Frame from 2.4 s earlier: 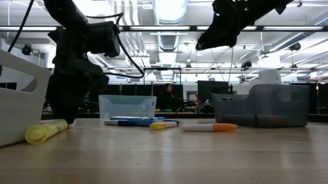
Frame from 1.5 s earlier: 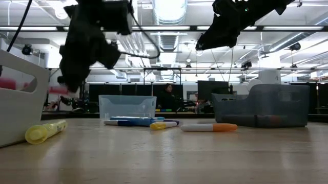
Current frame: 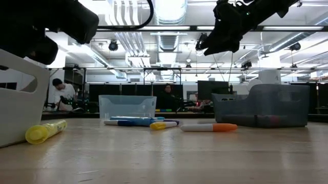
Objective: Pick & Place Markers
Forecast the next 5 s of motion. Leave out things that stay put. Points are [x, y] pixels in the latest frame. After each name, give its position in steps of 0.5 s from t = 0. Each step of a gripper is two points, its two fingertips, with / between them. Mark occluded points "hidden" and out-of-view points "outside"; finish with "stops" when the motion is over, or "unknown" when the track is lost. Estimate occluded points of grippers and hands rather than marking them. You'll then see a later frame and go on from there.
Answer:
yellow highlighter: [47, 131] [47, 131] [47, 131] [47, 131] [47, 131] [54, 131] [91, 124] [135, 97] [164, 71] [177, 53] [182, 36]
robot's left gripper: [3, 67]/outside [32, 79]/[16, 75] [79, 93]/[62, 97] [85, 97]/[65, 101] [69, 110]/[45, 113] [75, 123]/[55, 126] [85, 122]/[75, 125] [114, 94]/[111, 96] [151, 71]/[150, 73] [160, 58]/[159, 59] [165, 44]/[165, 44]
robot's right gripper: [200, 49]/[204, 55] [200, 48]/[203, 54] [199, 46]/[202, 51] [198, 46]/[201, 51] [198, 45]/[201, 51] [198, 45]/[201, 51] [198, 45]/[201, 51] [198, 46]/[201, 51] [195, 36]/[198, 42] [201, 46]/[202, 52] [188, 61]/[189, 64]

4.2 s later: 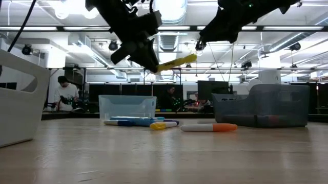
yellow highlighter: [174, 63] [179, 46] [182, 35] [181, 33] [181, 33] [200, 51] [222, 69] [241, 79] [268, 105] [276, 111] [276, 111]
robot's left gripper: [156, 67]/[155, 69] [164, 46]/[164, 47] [164, 44]/[164, 45] [164, 39]/[164, 40] [164, 40]/[164, 40] [163, 41]/[163, 42] [161, 42]/[162, 43] [157, 46]/[157, 47] [152, 49]/[152, 50] [133, 81]/[129, 83] [129, 105]/[125, 106]
robot's right gripper: [199, 36]/[201, 41] [197, 58]/[199, 62] [183, 49]/[184, 53] [179, 29]/[179, 35] [179, 32]/[179, 34] [188, 43]/[188, 45] [230, 72]/[232, 73] [237, 77]/[239, 79] [235, 75]/[239, 78] [213, 58]/[217, 63] [207, 53]/[211, 58]

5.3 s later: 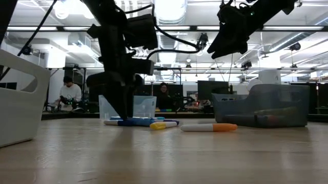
blue highlighter: [133, 121] [136, 121] [135, 121] [137, 121] [149, 100] [166, 57] [180, 36] [188, 19] [190, 13] [190, 13] [195, 23]
white marker with dark blue cap: [118, 123] [119, 123] [114, 124] [111, 124] stops
robot's left gripper: [129, 114]/[124, 116] [130, 117]/[128, 118] [131, 120]/[129, 121] [126, 124]/[122, 125] [139, 111]/[138, 111] [160, 57]/[160, 57] [175, 40]/[176, 39] [186, 24]/[187, 22] [190, 15]/[191, 12] [189, 16]/[190, 14] [185, 25]/[188, 21]
robot's right gripper: [207, 53]/[211, 58] [207, 54]/[211, 59] [207, 54]/[211, 59] [207, 53]/[210, 58] [208, 55]/[212, 60] [209, 52]/[209, 60] [201, 28]/[198, 38] [195, 8]/[192, 20] outside/[192, 10] [193, 4]/[193, 7] [193, 11]/[193, 14]

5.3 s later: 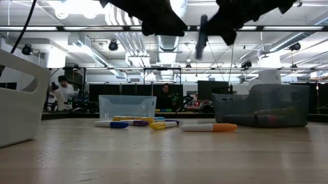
blue highlighter: [202, 37] [248, 73] [248, 105] [245, 111] stops
orange highlighter: [133, 120] [133, 120] [133, 120] [133, 120] [133, 120] [133, 120] [138, 111] [155, 82] [171, 57] [180, 46] [183, 42]
robot's left gripper: [181, 33]/[184, 29] [175, 42]/[178, 39] [159, 60]/[160, 58] [147, 77]/[145, 78] [140, 102]/[137, 104] [142, 116]/[138, 119] [147, 111]/[146, 112] [165, 76]/[165, 76] [179, 53]/[179, 52] [187, 42]/[188, 40] [190, 36]/[190, 34]
robot's right gripper: [199, 31]/[199, 34] [241, 67]/[242, 68] [250, 81]/[253, 83] [228, 70]/[231, 74] [212, 56]/[215, 61] [212, 57]/[215, 61] [213, 57]/[215, 62] [209, 52]/[208, 57] [203, 41]/[201, 46] [199, 28]/[197, 36] [198, 25]/[196, 32]

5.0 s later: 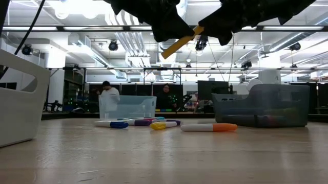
orange highlighter: [183, 42] [184, 38] [188, 36] [186, 42] [187, 45] [201, 53] [228, 72] [247, 85] [246, 99] [239, 105] [239, 105]
robot's left gripper: [190, 36]/[190, 34] [192, 33]/[192, 31] [193, 30]/[193, 28] [192, 32]/[193, 30] [191, 35]/[192, 32] [189, 35]/[191, 29] [183, 36]/[185, 30] [173, 48]/[174, 42] [168, 53]/[169, 47] [166, 37]/[166, 37] [137, 16]/[137, 16]
robot's right gripper: [198, 25]/[196, 32] [198, 28]/[198, 30] [198, 22]/[196, 26] [191, 24]/[190, 30] [189, 28]/[189, 30] [201, 36]/[201, 38] [226, 56]/[227, 58] [244, 68]/[245, 69] [239, 69]/[242, 73] [225, 56]/[228, 62] [203, 34]/[203, 43]

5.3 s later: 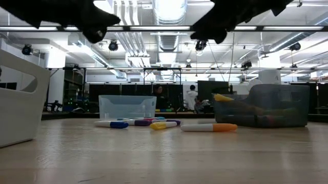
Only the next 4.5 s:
robot's left gripper: [119, 18]/[119, 18] [101, 30]/[101, 30] [91, 43]/[91, 43] [84, 73]/[84, 73] [83, 75]/[83, 75] [82, 77]/[82, 77] stops
robot's right gripper: [192, 29]/[191, 38] [177, 40]/[176, 47] [176, 38]/[176, 44] [176, 35]/[175, 41] [188, 47]/[183, 55] [170, 85]/[166, 89] [174, 89]/[166, 92] [176, 74]/[168, 78] [191, 101]/[188, 105] [203, 122]/[199, 123]

